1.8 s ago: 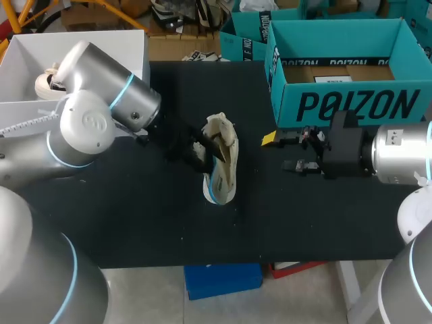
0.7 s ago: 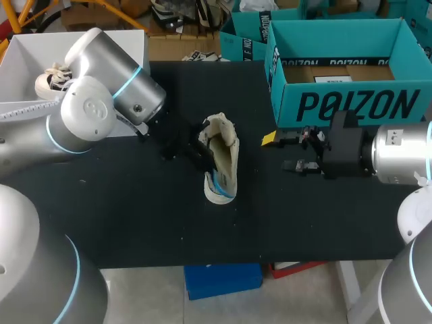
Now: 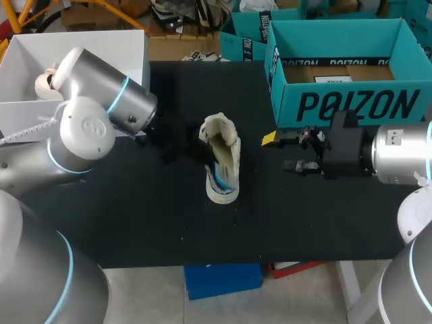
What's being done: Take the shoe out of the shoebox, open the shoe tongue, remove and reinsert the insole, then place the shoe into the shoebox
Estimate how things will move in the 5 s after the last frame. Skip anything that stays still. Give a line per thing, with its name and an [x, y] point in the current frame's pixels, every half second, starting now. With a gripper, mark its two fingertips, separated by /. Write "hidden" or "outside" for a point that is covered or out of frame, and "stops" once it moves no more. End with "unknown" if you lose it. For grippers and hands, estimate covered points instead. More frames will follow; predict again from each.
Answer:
robot's left gripper: [219, 163]/[219, 163] [218, 159]/[217, 159] [229, 155]/[220, 165] [233, 155]/[214, 176] [223, 169]/[217, 174] [221, 171]/[220, 171] [221, 166]/[221, 166] [223, 164]/[222, 164] [233, 152]/[217, 165] [227, 156]/[216, 163] [215, 166]/[215, 166]

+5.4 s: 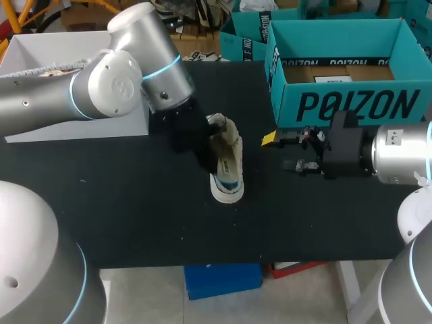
robot's left gripper: [218, 173]/[218, 173] [220, 180]/[220, 180] [228, 179]/[228, 179] [227, 179]/[227, 179] [221, 174]/[221, 174] [222, 184]/[222, 184] [226, 188]/[226, 188] [228, 173]/[226, 173] [222, 153]/[210, 155] [207, 138]/[206, 138] [199, 118]/[199, 118]

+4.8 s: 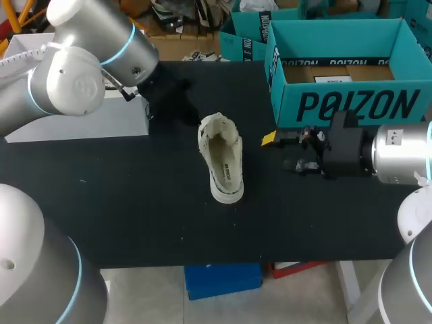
robot's left gripper: [200, 123]/[200, 123] [204, 115]/[204, 115] [216, 121]/[216, 121] [214, 138]/[214, 138] [212, 141]/[212, 141] [208, 122]/[208, 122] [223, 126]/[223, 126] [219, 143]/[219, 143] [221, 142]/[221, 142] [211, 130]/[211, 130] [201, 127]/[197, 130]

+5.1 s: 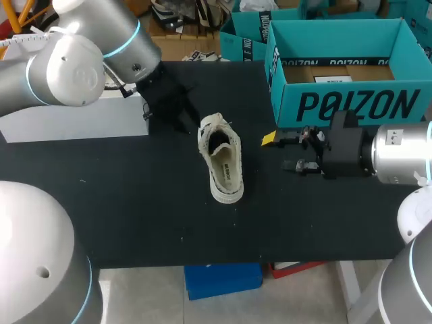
robot's left gripper: [199, 127]/[193, 131] [189, 116]/[158, 132] [175, 122]/[143, 141] [152, 134]/[122, 154] [147, 136]/[117, 157] [146, 136]/[117, 157] [146, 136]/[117, 157] [146, 136]/[117, 157] [144, 125]/[121, 152] [140, 122]/[125, 152] [140, 123]/[125, 154]
robot's right gripper: [264, 142]/[280, 164] [264, 142]/[280, 164] [264, 142]/[280, 164] [264, 142]/[280, 164] [264, 142]/[280, 164] [254, 140]/[275, 157] [248, 127]/[276, 135] [247, 126]/[279, 124] [244, 128]/[277, 122] stops

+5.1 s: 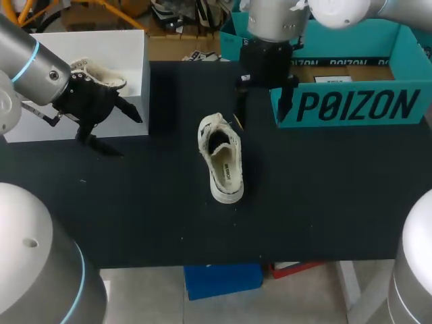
canvas sneaker: [221, 158] [221, 158] [221, 158] [221, 158] [221, 158] [221, 158] [221, 158] [222, 158] [221, 155] [216, 141] [220, 119]
beige insole with blue underside: [222, 161] [222, 161] [222, 161] [222, 161] [222, 161] [222, 161] [222, 161] [222, 161] [222, 157] [217, 144] [221, 123]
robot's right gripper: [243, 128]/[276, 122] [245, 128]/[277, 119] [237, 130]/[269, 119] [232, 134]/[264, 123] [235, 135]/[263, 126] [236, 142]/[258, 135] [235, 150]/[252, 145] [231, 158]/[246, 154] [234, 157]/[238, 157] [220, 132]/[221, 132] [226, 114]/[226, 114]

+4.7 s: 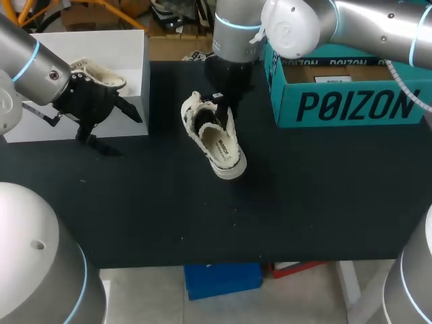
canvas sneaker: [214, 136] [223, 108] [239, 79] [246, 69] [245, 68] [253, 65] [286, 57] [319, 48] [332, 52] [340, 59] [349, 62]
beige insole with blue underside: [215, 138] [225, 112] [240, 84] hidden hidden hidden hidden hidden hidden hidden hidden
robot's right gripper: [222, 129]/[223, 129] [232, 101]/[233, 100] [248, 69]/[248, 68] [254, 59]/[254, 59] [253, 59]/[253, 59] [260, 57]/[260, 57] [301, 38]/[300, 38] [328, 33]/[328, 33] [340, 43]/[340, 43] [347, 50]/[347, 50] [359, 53]/[359, 53]

